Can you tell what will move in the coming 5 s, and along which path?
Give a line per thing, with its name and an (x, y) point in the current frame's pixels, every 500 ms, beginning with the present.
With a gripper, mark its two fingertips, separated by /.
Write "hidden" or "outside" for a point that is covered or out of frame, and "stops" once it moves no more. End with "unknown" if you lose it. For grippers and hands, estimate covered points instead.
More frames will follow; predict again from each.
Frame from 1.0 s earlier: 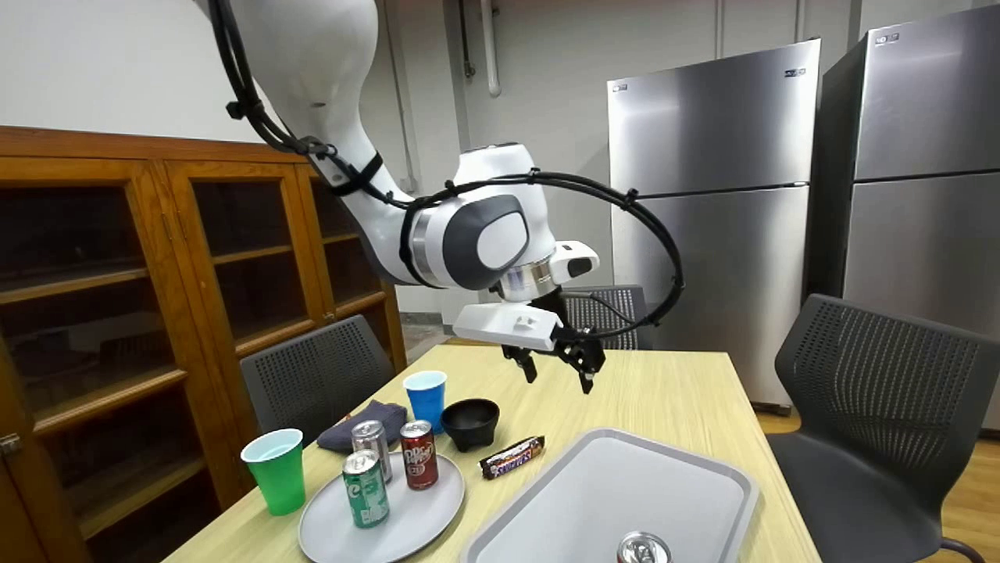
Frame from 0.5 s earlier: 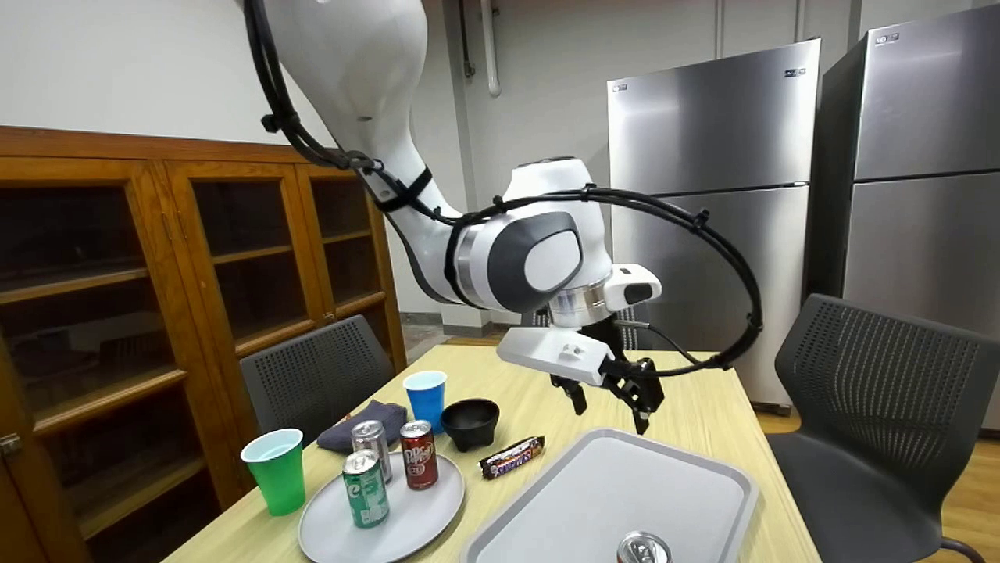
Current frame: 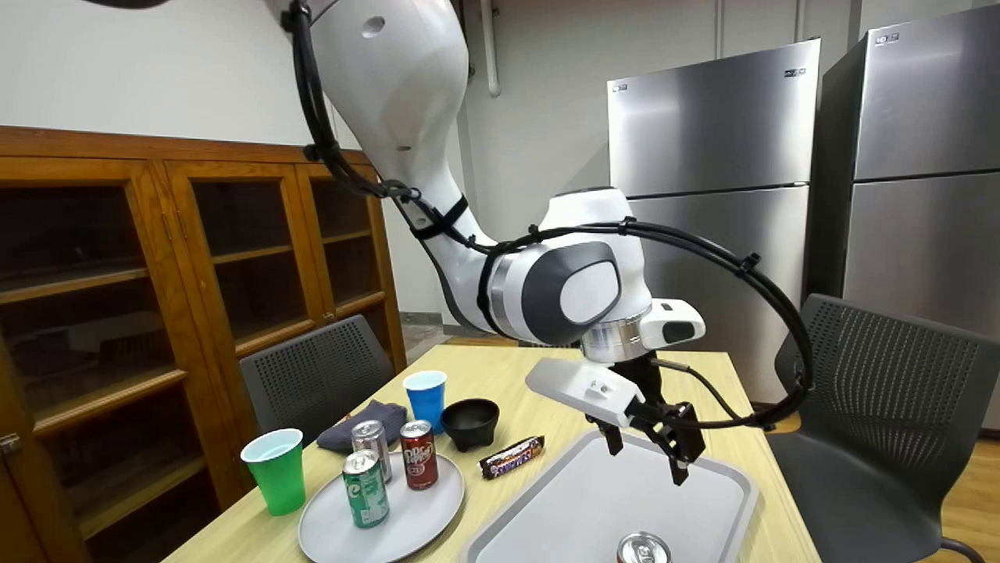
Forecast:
orange soda can: (644, 561) (644, 561) (644, 561) (644, 561) (644, 561) (640, 558) (636, 554) (615, 522) (570, 475) (515, 458) (469, 455)
gripper: (681, 479)/(619, 455) (705, 530)/(641, 497) outside/(638, 530) outside/(643, 548) outside/(636, 558) outside/(620, 561) outside (644, 554)/(611, 525) (589, 488)/(560, 468) (533, 465)/(504, 451) (487, 461)/(458, 452)

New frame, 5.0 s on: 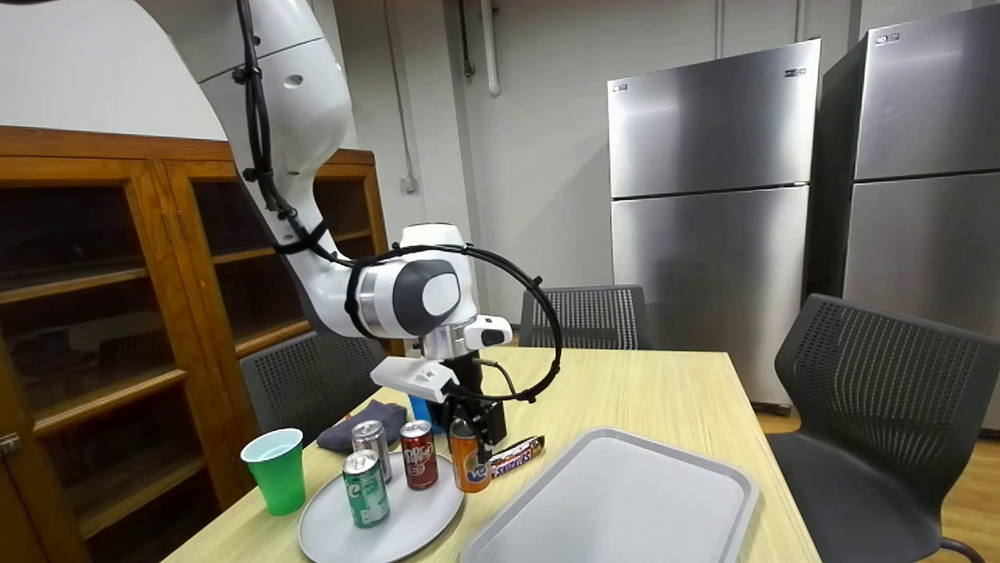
orange soda can: (469, 455) (435, 460) (418, 470) (414, 480) (408, 491) (407, 495) (406, 500) stops
gripper: (487, 461)/(458, 452) (455, 461)/(423, 456) (438, 472)/(404, 469) (435, 480)/(400, 478) (429, 488)/(393, 488) (428, 493)/(392, 492) (428, 495)/(392, 494) (440, 475)/(389, 475) (450, 442)/(401, 441) (471, 393)/(425, 390) (493, 354)/(448, 350)

